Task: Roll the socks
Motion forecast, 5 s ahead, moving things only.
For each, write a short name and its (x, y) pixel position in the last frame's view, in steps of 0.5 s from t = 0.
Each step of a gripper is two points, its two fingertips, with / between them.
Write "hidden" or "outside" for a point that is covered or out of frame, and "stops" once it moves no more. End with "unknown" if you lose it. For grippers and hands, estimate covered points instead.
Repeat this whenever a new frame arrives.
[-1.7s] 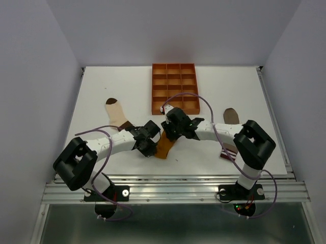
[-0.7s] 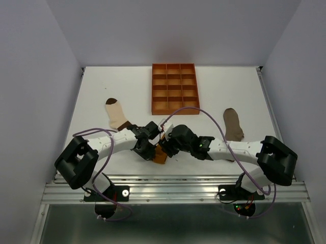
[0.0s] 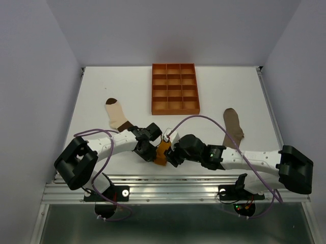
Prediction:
mustard orange sock: (164, 150) (165, 149) (166, 148) (167, 147) (168, 147) (168, 148) (170, 147) (173, 146) (174, 145) stops
robot's left gripper: (154, 159)/(154, 159) (154, 159)/(154, 159) (154, 160)/(154, 160) (154, 160)/(154, 160) (154, 159)/(154, 159) (152, 157)/(156, 152) (149, 151)/(154, 147) (155, 144)/(160, 140) (158, 145)/(164, 142) (162, 148)/(168, 146) (165, 146)/(169, 145)
robot's right gripper: (164, 159)/(168, 151) (158, 168)/(162, 159) (158, 166)/(161, 158) (158, 165)/(161, 157) (161, 164)/(162, 161) (162, 162)/(164, 160) (165, 159)/(167, 158) (168, 156)/(170, 156) (170, 154)/(171, 154) stops

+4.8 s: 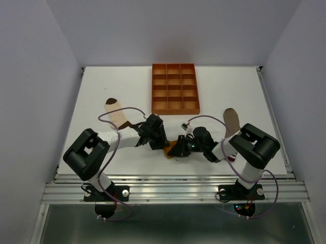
mustard orange sock: (176, 146) (176, 146) (177, 146) (177, 146) (178, 146) (178, 147) (178, 147) (176, 147) (173, 146) (170, 147) (168, 149)
robot's left gripper: (164, 147)/(169, 146) (166, 145)/(170, 144) (165, 146)/(169, 145) (162, 148)/(166, 147) (163, 148)/(166, 147) (163, 149)/(166, 148) (163, 149)/(166, 148) (161, 149)/(165, 148) (153, 145)/(158, 143) (166, 134)/(170, 132) (177, 141)/(180, 141)
robot's right gripper: (168, 154)/(170, 154) (169, 151)/(174, 150) (174, 151)/(180, 147) (165, 158)/(171, 152) (161, 159)/(168, 152) (162, 158)/(169, 151) (164, 156)/(169, 149) (167, 153)/(168, 153) (166, 154)/(166, 154) (165, 156)/(165, 156) (163, 157)/(164, 157)

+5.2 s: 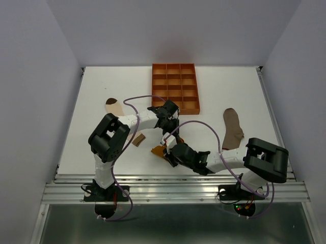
mustard orange sock: (167, 149) (165, 148) (163, 147) (162, 145) (164, 144) (164, 143) (165, 143) (165, 143) (166, 143) stops
robot's left gripper: (178, 142)/(180, 142) (176, 144)/(178, 143) (170, 139)/(172, 139) (169, 137)/(170, 137) (167, 137)/(169, 136) (164, 132)/(169, 131) (156, 132)/(161, 131) (152, 147)/(158, 145) (156, 146)/(162, 144) (157, 144)/(163, 143) (159, 143)/(164, 142)
robot's right gripper: (163, 157)/(164, 157) (164, 157)/(164, 157) (165, 156)/(165, 155) (162, 153)/(163, 152) (165, 150)/(165, 150) (166, 150)/(166, 150) (165, 150)/(166, 150) (166, 150)/(166, 150) (166, 150)/(166, 151) (165, 149)/(167, 150) (172, 144)/(178, 144)

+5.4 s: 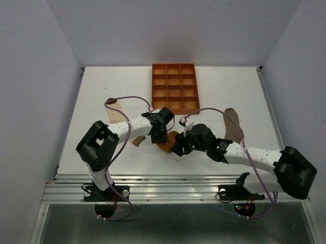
mustard orange sock: (169, 142) (169, 141) (170, 141) (170, 141) (170, 141) (170, 140) (171, 139) (171, 139) (172, 138) stops
robot's left gripper: (159, 143)/(164, 142) (160, 143)/(164, 143) (160, 143)/(164, 143) (160, 143)/(165, 143) (160, 143)/(165, 143) (159, 143)/(166, 142) (153, 133)/(159, 131) (155, 130)/(162, 129) (158, 135)/(164, 133) (163, 138)/(169, 136) (167, 137)/(173, 136)
robot's right gripper: (170, 149)/(176, 145) (162, 155)/(168, 147) (162, 153)/(168, 145) (162, 154)/(168, 146) (167, 149)/(169, 146) (166, 150)/(167, 149) (167, 146)/(168, 145) (169, 143)/(170, 143) (173, 142)/(174, 142) stops

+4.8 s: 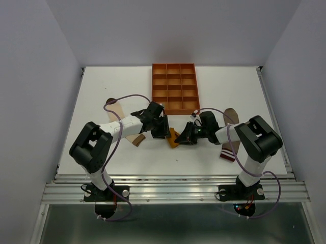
robot's right gripper: (175, 142)/(176, 143) (176, 141)/(177, 142) (182, 136)/(186, 137) (172, 144)/(178, 140) (170, 146)/(176, 141) (170, 144)/(177, 139) (171, 145)/(177, 140) (172, 143)/(178, 139) stops

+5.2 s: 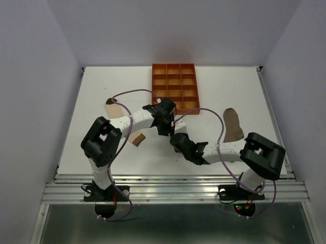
robot's left gripper: (168, 135)/(174, 134) (165, 127)/(171, 126) (167, 127)/(173, 126) (173, 129)/(179, 128) (179, 133)/(185, 133) (181, 131)/(187, 130) (183, 130)/(187, 130) (182, 130)/(186, 130) (180, 130)/(184, 130) (179, 133)/(182, 133) (178, 135)/(181, 134)
robot's right gripper: (174, 142)/(178, 141) (178, 139)/(181, 139) (185, 136)/(187, 138) (184, 140)/(185, 141) (183, 140)/(185, 142) (183, 140)/(185, 141) (184, 139)/(186, 141) (185, 138)/(191, 140) (182, 139)/(191, 137) (181, 139)/(192, 137) (183, 139)/(194, 137)

